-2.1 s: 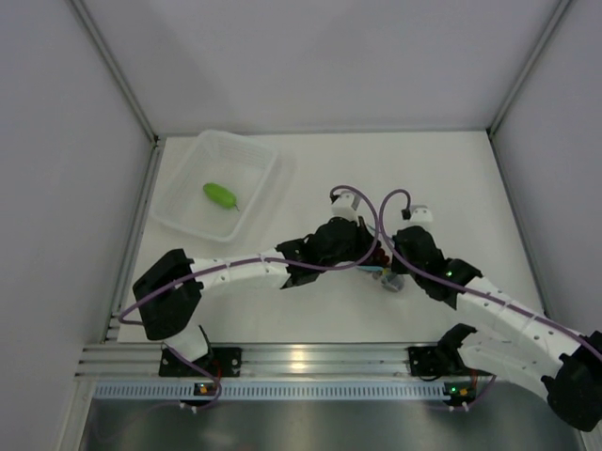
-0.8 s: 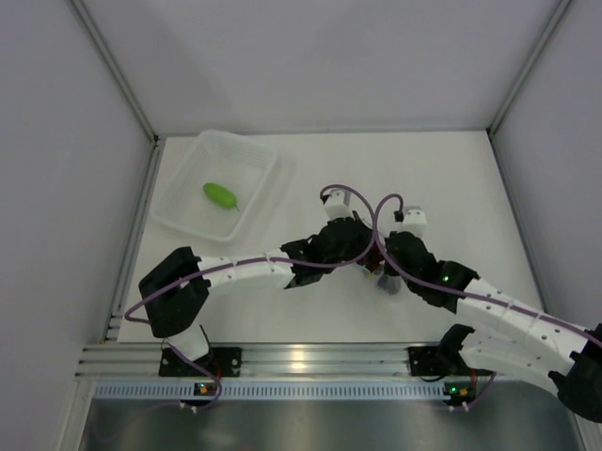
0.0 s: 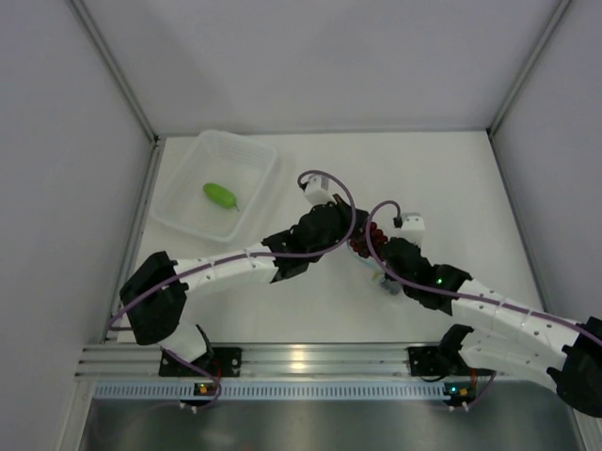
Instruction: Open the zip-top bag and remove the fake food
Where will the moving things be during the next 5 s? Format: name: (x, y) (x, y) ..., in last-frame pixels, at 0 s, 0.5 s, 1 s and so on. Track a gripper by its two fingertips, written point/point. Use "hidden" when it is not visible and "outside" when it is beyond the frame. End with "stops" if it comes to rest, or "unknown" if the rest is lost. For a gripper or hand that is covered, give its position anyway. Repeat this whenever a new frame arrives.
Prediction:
clear zip-top bag with blue seal: (384, 265) (385, 262) (386, 258) (386, 255) (387, 254) (387, 254) (389, 255) (390, 255) (389, 255) (385, 249) (376, 243)
bunch of dark red fake grapes: (369, 241) (366, 234) (362, 226) (333, 210) (282, 188) (233, 176) (232, 167) (234, 171) (240, 183) (240, 183) hidden
dark round fake fruit: (391, 283) (394, 281) hidden hidden hidden hidden hidden hidden hidden (390, 265) (373, 265)
robot's left gripper: (365, 213)/(365, 213) (360, 210)/(361, 210) (356, 200)/(357, 200) (335, 186)/(335, 186) (273, 166)/(274, 166) (221, 158)/(221, 158) (221, 152)/(221, 152) (225, 162)/(230, 156) (218, 157)/(234, 138) (221, 137)/(239, 121) (305, 193)/(326, 191)
robot's right gripper: (390, 259)/(391, 259) (392, 256)/(393, 256) (395, 250)/(395, 250) (394, 248)/(395, 248) (394, 245)/(395, 245) (394, 245)/(394, 245) (394, 244)/(395, 244) (395, 243)/(396, 243) (394, 243)/(395, 244) (385, 238)/(385, 238) (379, 236)/(379, 236)

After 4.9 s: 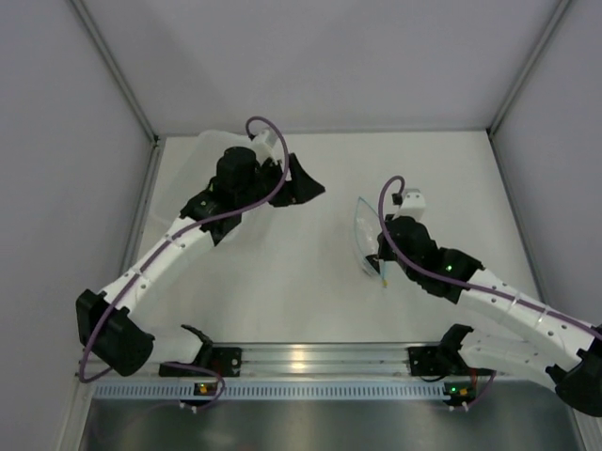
clear zip-top bag with blue seal: (377, 242) (370, 245) (366, 249) (372, 255) (377, 260) (370, 258) (361, 271) (350, 277) (339, 280) (339, 285) (356, 273)
dark round fake fruit: (373, 265) (371, 264) (372, 269) (386, 273) (397, 274) (393, 275) (378, 287) (369, 287) (343, 294) (332, 299) (354, 286)
robot's left gripper: (302, 191)/(322, 188) (336, 230)/(347, 226) (357, 239)/(363, 236) (366, 253)/(373, 250) (356, 257)/(356, 257) (337, 251)/(337, 251) (329, 273)/(331, 272) (325, 270)/(330, 270) (334, 260)/(343, 260) (344, 270)/(350, 270) (346, 279)/(352, 279)
robot's right gripper: (379, 236)/(380, 236) (371, 235)/(371, 235) (370, 240)/(370, 240) (378, 241)/(379, 241) (386, 241)/(387, 241) (376, 239)/(377, 239) (358, 263)/(359, 262) (341, 273)/(342, 273) (339, 261)/(340, 261) (349, 266)/(350, 266) (367, 252)/(368, 252)

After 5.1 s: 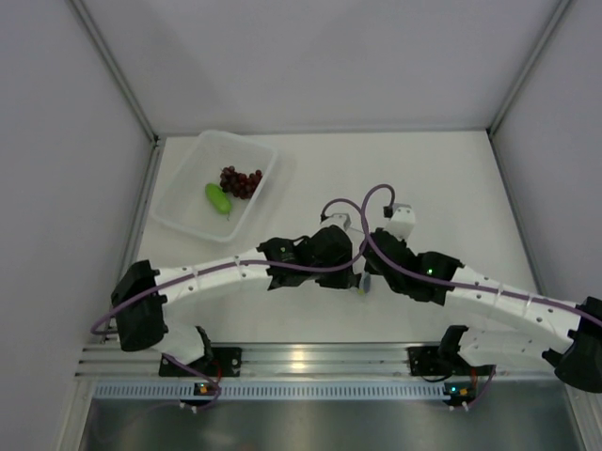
clear zip-top bag with blue seal: (360, 270) (372, 276) (390, 276) (385, 271) (369, 269) (355, 279) (349, 277) (345, 275) (354, 275) (364, 275) (373, 275)
dark round fake fruit: (360, 282) (379, 283) (403, 286) (399, 286) (382, 278) (355, 283) (336, 274) (326, 264) hidden hidden hidden
robot's left gripper: (345, 281)/(354, 282) (360, 272)/(371, 273) (375, 277)/(375, 277) (346, 270)/(346, 270) (336, 275)/(336, 275) (321, 290)/(321, 290) (314, 283)/(314, 283) (326, 264)/(329, 264) (338, 259)/(345, 260) (352, 254)/(360, 254) (357, 251)/(369, 252)
robot's right gripper: (369, 252)/(369, 252) (379, 255)/(380, 255) (395, 255)/(396, 255) (399, 250)/(400, 250) (367, 247)/(368, 246) (353, 257)/(353, 256) (347, 262)/(347, 261) (342, 254)/(343, 254) (352, 259)/(353, 259) (371, 258)/(372, 258) (380, 264)/(381, 264)

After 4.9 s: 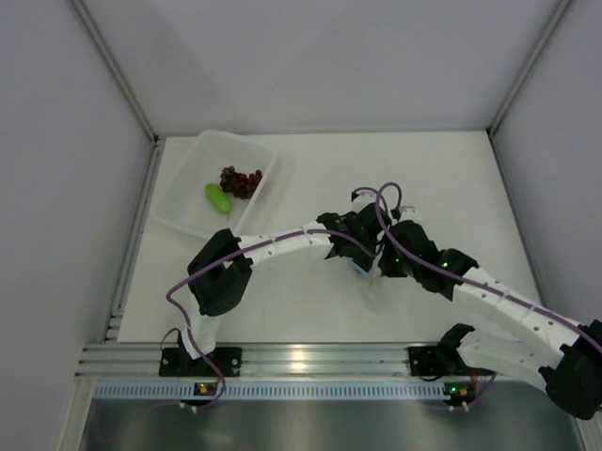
clear zip-top bag with blue seal: (373, 275) (375, 277) (378, 278) (381, 279) (383, 279) (381, 279) (380, 275) (376, 267) (372, 263) stops
robot's left gripper: (358, 251)/(369, 252) (359, 255)/(374, 258) (362, 261)/(380, 264) (364, 262)/(385, 265) (365, 267)/(383, 270) (362, 269)/(381, 272) (370, 262)/(388, 265) (371, 252)/(390, 255) (365, 247)/(382, 248) (363, 243)/(377, 241) (365, 240)/(377, 238)
robot's right gripper: (379, 263)/(380, 263) (384, 263)/(385, 263) (388, 265)/(388, 265) (391, 266)/(392, 266) (394, 266)/(395, 266) (392, 266)/(393, 266) (390, 257)/(391, 257) (394, 252)/(395, 252) (392, 248)/(393, 248) (389, 251)/(390, 251) (387, 252)/(388, 252)

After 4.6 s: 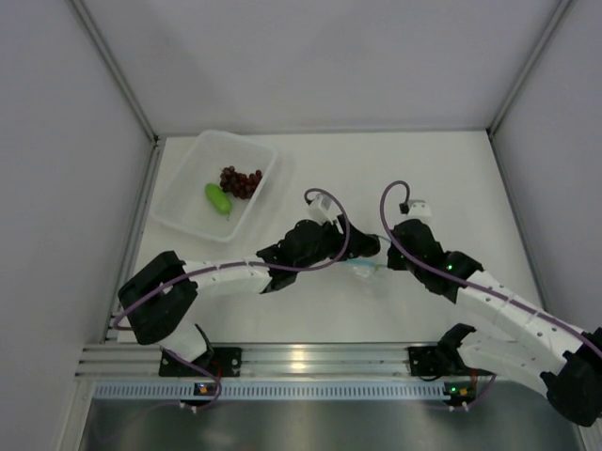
clear zip-top bag with blue seal: (369, 260) (371, 263) (373, 265) (374, 267) (374, 270) (374, 271) (374, 267) (374, 264) (374, 261) (378, 260) (381, 258)
dark round fake fruit: (370, 246) (372, 249) (374, 252) (375, 256) (375, 258) (373, 257) (355, 242) (337, 227) (302, 208) (230, 188) (221, 225)
robot's left gripper: (363, 243)/(376, 241) (368, 240)/(380, 238) (369, 250)/(382, 250) (370, 253)/(383, 252) (372, 256)/(384, 254) (375, 255)/(386, 253) (374, 254)/(386, 252) (363, 241)/(373, 238) (313, 204)/(324, 199) (226, 187)/(239, 175) (199, 204)/(222, 182)
robot's right gripper: (389, 251)/(389, 251) (388, 252)/(388, 252) (387, 252)/(387, 252) (386, 258)/(387, 258) (385, 261)/(386, 261) (381, 261)/(382, 261) (381, 261)/(382, 261) (380, 255)/(381, 255) (382, 253)/(382, 253) (384, 250)/(384, 250) (385, 248)/(386, 248)

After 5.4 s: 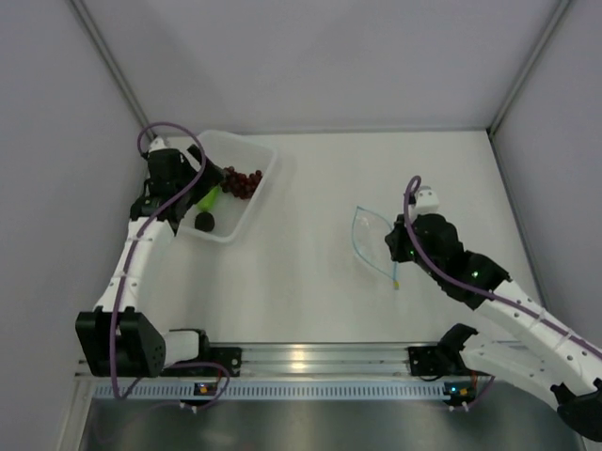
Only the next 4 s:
clear zip-top bag with blue seal: (382, 248) (403, 225) (401, 216) (390, 224) stops
robot's left gripper: (198, 194)/(222, 172) (204, 217)/(231, 202) (174, 231)/(207, 217) (172, 236)/(205, 221) (174, 236)/(207, 222) (181, 235)/(214, 223) (182, 237)/(218, 230) (166, 247)/(204, 243) (159, 249)/(198, 245)
robot's right gripper: (386, 237)/(387, 237) (420, 213)/(421, 213) (398, 202)/(398, 202) (374, 224)/(379, 222) (369, 197)/(383, 193) (395, 193)/(431, 190) (436, 210)/(481, 213) (454, 232)/(499, 234) (453, 238)/(497, 240)

